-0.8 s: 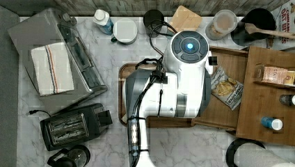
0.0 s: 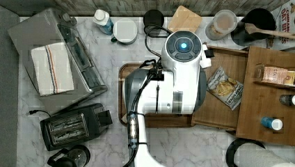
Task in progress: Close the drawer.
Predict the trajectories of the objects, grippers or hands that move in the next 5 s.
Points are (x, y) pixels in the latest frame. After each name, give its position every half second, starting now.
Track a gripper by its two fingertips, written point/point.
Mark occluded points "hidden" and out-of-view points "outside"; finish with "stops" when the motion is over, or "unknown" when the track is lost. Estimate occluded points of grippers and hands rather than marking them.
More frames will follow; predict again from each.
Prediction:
wooden drawer with black handle: (218, 88) (218, 88) (218, 88) (218, 88) (218, 88) (218, 88) (221, 89) (236, 90) (251, 91) (264, 93) (264, 93)
gripper: (175, 75)/(172, 73) (176, 62)/(172, 61) (175, 67)/(171, 66) (175, 71)/(171, 70) (178, 73)/(175, 72) (178, 79)/(174, 78) (184, 82)/(180, 82) (193, 82)/(190, 82) (210, 75)/(206, 76) (228, 78)/(225, 78) (228, 77)/(224, 77)

